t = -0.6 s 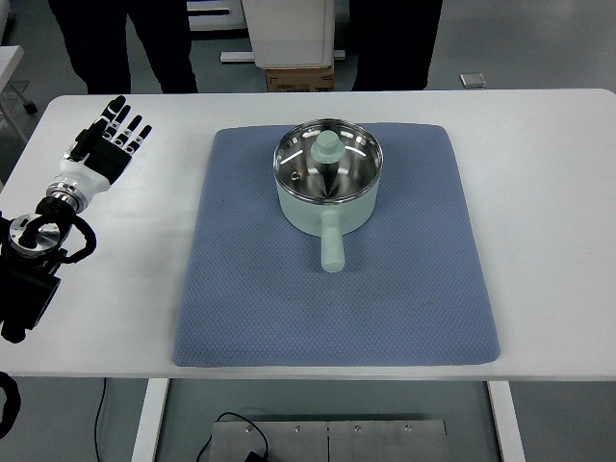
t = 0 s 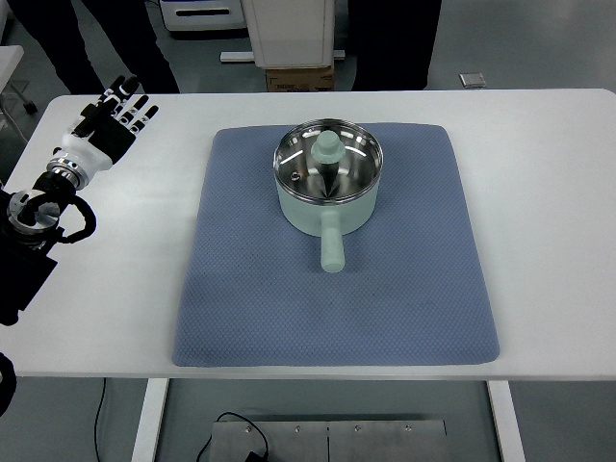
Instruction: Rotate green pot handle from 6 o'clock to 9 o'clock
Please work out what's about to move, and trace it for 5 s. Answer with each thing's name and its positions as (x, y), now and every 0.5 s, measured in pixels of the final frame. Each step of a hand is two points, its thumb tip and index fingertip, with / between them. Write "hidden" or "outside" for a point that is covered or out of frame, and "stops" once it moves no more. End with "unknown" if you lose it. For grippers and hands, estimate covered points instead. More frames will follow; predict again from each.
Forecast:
green pot with lid: (328, 183) (328, 183) (328, 183) (328, 183) (327, 183) (325, 183) (323, 183) (319, 183) (317, 181) (315, 179) (314, 177)
black and white robot hand: (122, 78)/(136, 79) (215, 142)/(231, 128) (308, 205)/(326, 177) (399, 268)/(418, 225) (373, 282)/(389, 239) (347, 296)/(361, 252) (320, 308)/(332, 264) (294, 289)/(305, 245) (268, 278)/(277, 236) (235, 265)/(242, 222) (216, 240)/(218, 198)

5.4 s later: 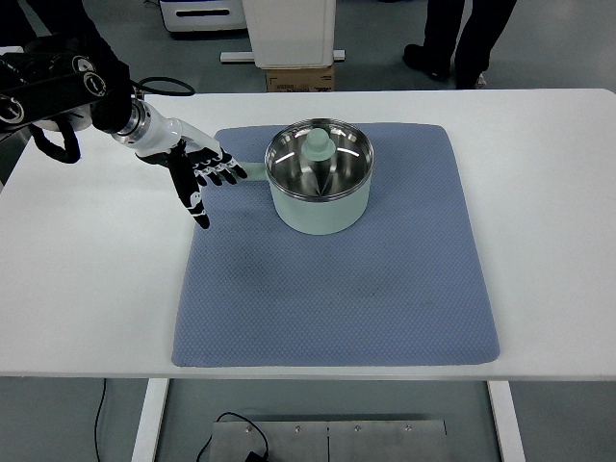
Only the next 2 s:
black and white robot hand: (206, 227)/(205, 185) (192, 184)/(186, 142) (206, 75)/(221, 74) (179, 23)/(197, 35) (126, 58)/(145, 56)

